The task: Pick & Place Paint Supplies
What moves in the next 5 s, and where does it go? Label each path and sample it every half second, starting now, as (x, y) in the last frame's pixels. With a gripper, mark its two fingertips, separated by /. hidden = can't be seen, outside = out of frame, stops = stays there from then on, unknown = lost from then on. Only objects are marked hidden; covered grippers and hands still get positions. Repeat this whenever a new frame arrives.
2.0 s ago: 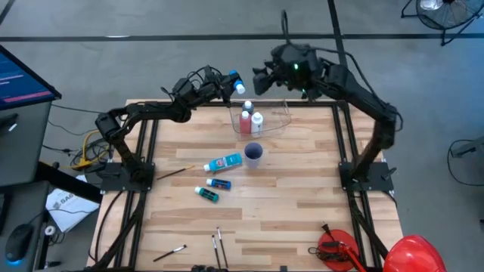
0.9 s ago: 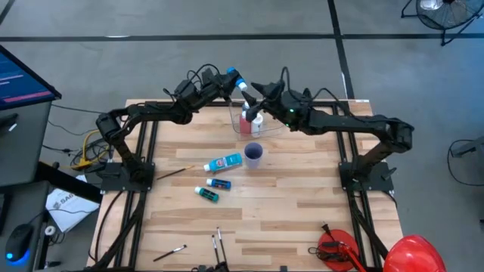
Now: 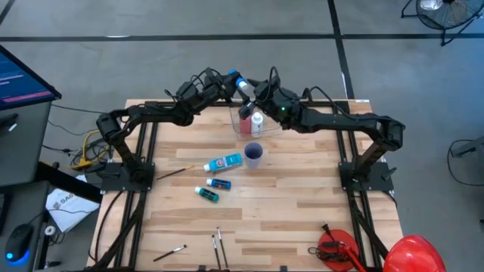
small blue paint bottle with white cap: (238, 79) (239, 73) (246, 70) (247, 68) (247, 69) (247, 69) (248, 71) stops
robot's left gripper: (243, 78)/(240, 74) (242, 72)/(241, 68) (250, 68)/(248, 64) (251, 66)/(249, 62) (252, 69)/(251, 65) stops
robot's right gripper: (238, 88)/(247, 80) (241, 82)/(251, 75) (244, 77)/(253, 69) (243, 75)/(252, 67) (242, 77)/(249, 70) (242, 78)/(249, 72) (242, 79)/(248, 73) (244, 81)/(251, 75) (244, 85)/(252, 77) (244, 86)/(252, 78) (248, 81)/(257, 73)

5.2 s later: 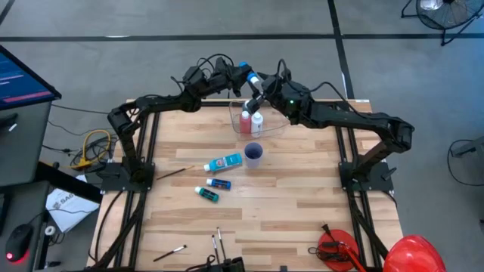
small blue paint bottle with white cap: (250, 73) (250, 73) (250, 73) (250, 73) (250, 73) (250, 76) (252, 79) (254, 82) (260, 90) (276, 101) hidden
robot's left gripper: (254, 72)/(252, 68) (254, 73)/(252, 69) (254, 73)/(253, 69) (255, 74)/(253, 70) (256, 76)/(254, 72) (256, 78)/(253, 73) (256, 82)/(254, 76) (256, 85)/(255, 76) (253, 85)/(251, 73) (246, 86)/(244, 77) (246, 90)/(244, 81)
robot's right gripper: (248, 80)/(257, 73) (248, 79)/(257, 72) (249, 78)/(257, 72) (250, 78)/(257, 72) (250, 78)/(255, 73) (251, 80)/(256, 75) (251, 84)/(257, 80) (254, 85)/(259, 81) (254, 87)/(259, 83) (273, 99)/(278, 96) (277, 111)/(281, 108)

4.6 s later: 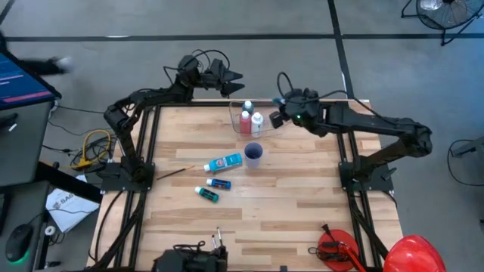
small blue paint bottle with white cap: (282, 104) hidden hidden hidden hidden hidden (275, 113) stops
robot's left gripper: (245, 86)/(243, 77) (247, 93)/(245, 84) (242, 94)/(239, 86) (219, 99)/(214, 93) (207, 101)/(199, 98) (214, 109)/(208, 105) stops
robot's right gripper: (279, 102)/(284, 99) (274, 113)/(279, 110) (271, 112)/(276, 109) (272, 110)/(276, 107) (272, 111)/(277, 109) (273, 108)/(278, 106) (273, 108)/(278, 107) (274, 110)/(279, 108) (272, 110)/(278, 108) (271, 110)/(279, 107) (266, 101)/(275, 97)

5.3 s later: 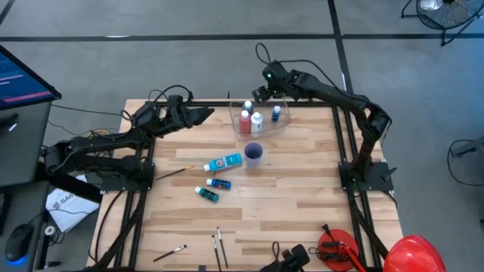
robot's left gripper: (215, 110)/(209, 108) (214, 111)/(208, 110) (216, 113)/(207, 116) (220, 115)/(208, 121) (220, 115)/(207, 120) (222, 118)/(210, 125) (216, 126)/(222, 136) (185, 148)/(190, 157) (185, 159)/(191, 167) (188, 162)/(193, 170) (190, 161)/(195, 170)
robot's right gripper: (261, 92)/(270, 88) (251, 117)/(257, 108) (255, 149)/(257, 135) (259, 160)/(260, 149) (255, 165)/(255, 155) (255, 167)/(255, 158) (255, 174)/(255, 166) (256, 176)/(256, 168) (251, 180)/(251, 172) (247, 181)/(248, 173) (247, 181)/(247, 173)

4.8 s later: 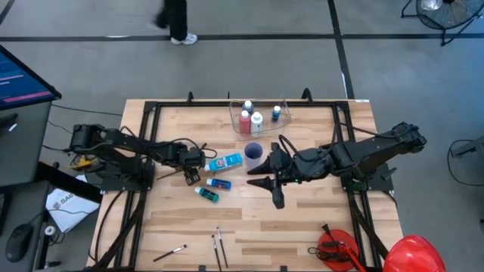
paintbrush with gold tip: (175, 172) (175, 172) (175, 172) (176, 173) (176, 174) (182, 175) (198, 166) (204, 160) (203, 167) stops
robot's left gripper: (190, 161)/(195, 170) (189, 163)/(194, 170) (188, 162)/(192, 168) (188, 163)/(188, 163) (189, 161)/(189, 161) (192, 161)/(192, 161) (205, 147)/(205, 147) (209, 136)/(209, 136) (209, 145)/(209, 145) (209, 146)/(209, 146) (211, 141)/(211, 141)
robot's right gripper: (247, 181)/(247, 173) (246, 181)/(247, 173) (246, 182)/(247, 174) (246, 182)/(247, 174) (244, 176)/(245, 169) (218, 173)/(221, 170) (207, 170)/(210, 169) (206, 165)/(209, 164) (205, 159)/(208, 158) (204, 154)/(207, 154) (204, 153)/(207, 152)

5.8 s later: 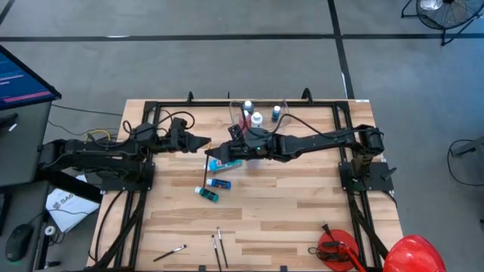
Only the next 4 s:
paintbrush with gold tip: (207, 163) (238, 148) (257, 143) (259, 146) (256, 149) stops
robot's left gripper: (211, 139)/(211, 139) (212, 142)/(207, 139) (212, 143)/(206, 140) (216, 146)/(212, 143) (217, 147)/(213, 144) (217, 147)/(214, 144) (217, 147)/(213, 144) (217, 156)/(213, 155) (208, 192)/(201, 194)
robot's right gripper: (205, 152)/(206, 152) (224, 140)/(224, 140) (261, 133)/(262, 133) (261, 133)/(261, 133) (253, 142)/(256, 140) (253, 142)/(256, 140) (252, 137)/(255, 135) (244, 142)/(247, 139) (240, 154)/(242, 151)

